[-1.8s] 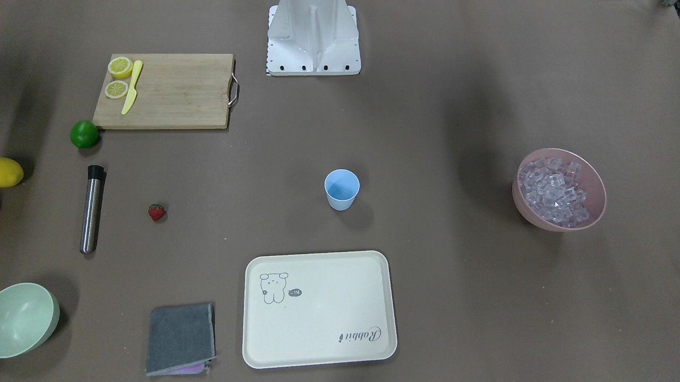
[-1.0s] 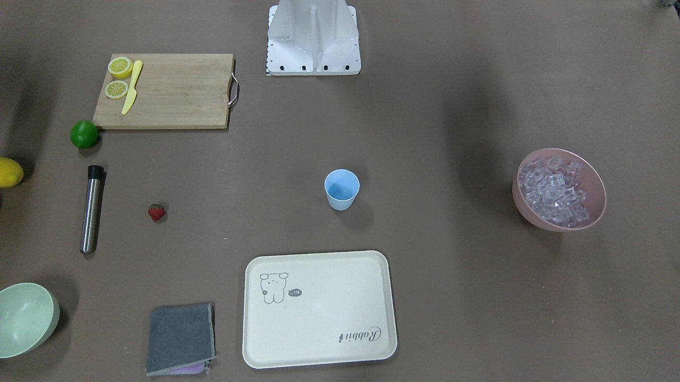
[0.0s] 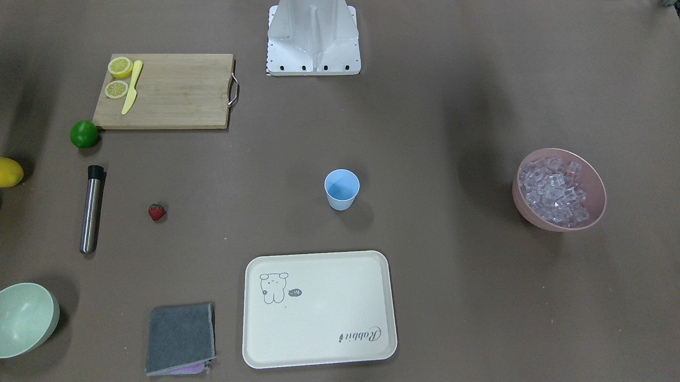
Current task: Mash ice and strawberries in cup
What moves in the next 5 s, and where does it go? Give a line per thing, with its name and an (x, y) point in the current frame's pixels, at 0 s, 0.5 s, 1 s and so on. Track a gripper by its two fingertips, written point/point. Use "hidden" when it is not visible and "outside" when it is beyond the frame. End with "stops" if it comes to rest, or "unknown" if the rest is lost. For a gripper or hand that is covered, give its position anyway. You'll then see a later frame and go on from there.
robot's left gripper: outside outside outside outside outside outside outside outside outside outside outside/(662, 158)

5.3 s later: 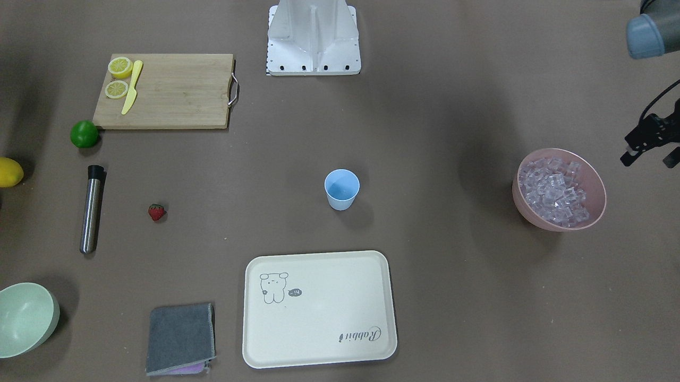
clear ice cube: (559, 180) (559, 180) (559, 180) (559, 180) (559, 180) (559, 180) (559, 180) (559, 180) (561, 181) (579, 187) (583, 191)
robot's left gripper: (667, 165)/(626, 163) (620, 171)/(580, 169) (604, 172)/(565, 170) (595, 174)/(557, 171) (583, 175)/(546, 172) (577, 178)/(542, 175) (571, 182)/(545, 179) (569, 182)/(547, 180) (562, 181)/(553, 181) (595, 186)/(586, 186) (586, 195)/(576, 195)

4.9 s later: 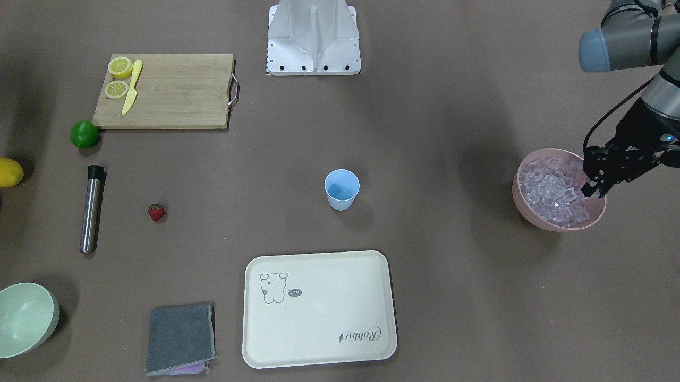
clear ice cube: (594, 192) (515, 186) (436, 179) (358, 173) (351, 176) (347, 179) (344, 184) (342, 189) stops
robot's left gripper: (595, 194)/(585, 194) (485, 189)/(476, 188) (393, 172)/(384, 171) (362, 175)/(352, 174) (352, 175)/(343, 174) (352, 181)/(342, 181) (358, 182)/(336, 181) (377, 181)/(338, 177) (466, 182)/(422, 180) (585, 189)/(536, 187) (622, 184)/(575, 186)

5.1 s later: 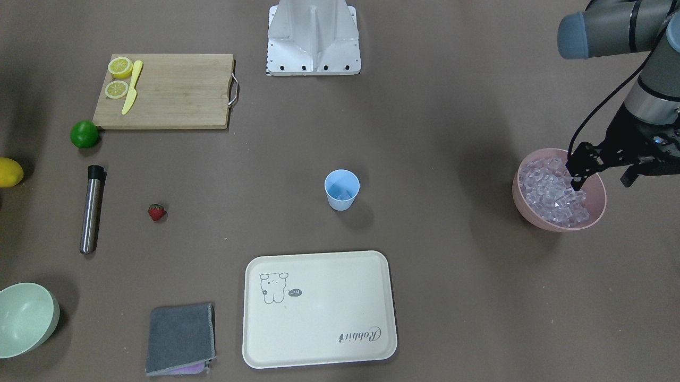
robot's left gripper: (623, 184)/(576, 187) (625, 184)/(581, 191) (593, 184)/(553, 192) (574, 192)/(537, 200) (571, 191)/(536, 198) (569, 192)/(542, 197) (570, 192)/(542, 196) (566, 192)/(541, 197) (560, 192)/(540, 195) stops

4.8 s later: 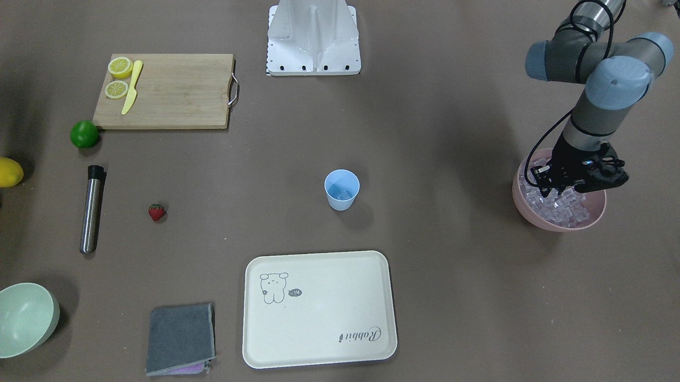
clear ice cube: (552, 194) (571, 196) (557, 195) (483, 189) (424, 184) (383, 181) (351, 181) (346, 190) (342, 195) stops
robot's left gripper: (558, 192)/(543, 194) (559, 193)/(548, 194) (594, 196)/(583, 197) (520, 197)/(509, 198) (401, 176)/(391, 176) (362, 179)/(351, 178) (356, 181)/(345, 180) (352, 181)/(341, 180) (371, 176)/(332, 172) (438, 172)/(394, 169) (555, 174)/(508, 170)

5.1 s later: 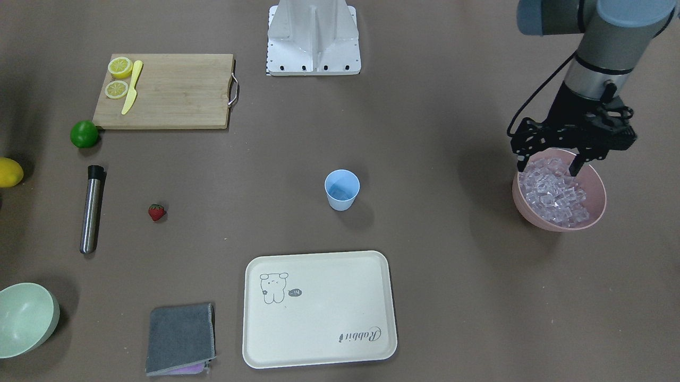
robot's left gripper: (566, 174)/(519, 170) (601, 171)/(557, 170) (597, 177)/(555, 177) (592, 179)/(549, 171) (586, 174)/(547, 158) (589, 167)/(552, 148) (605, 175)/(569, 156) (604, 180)/(569, 162) (600, 179)/(570, 164) (597, 179)/(568, 163) (594, 179)/(566, 163)

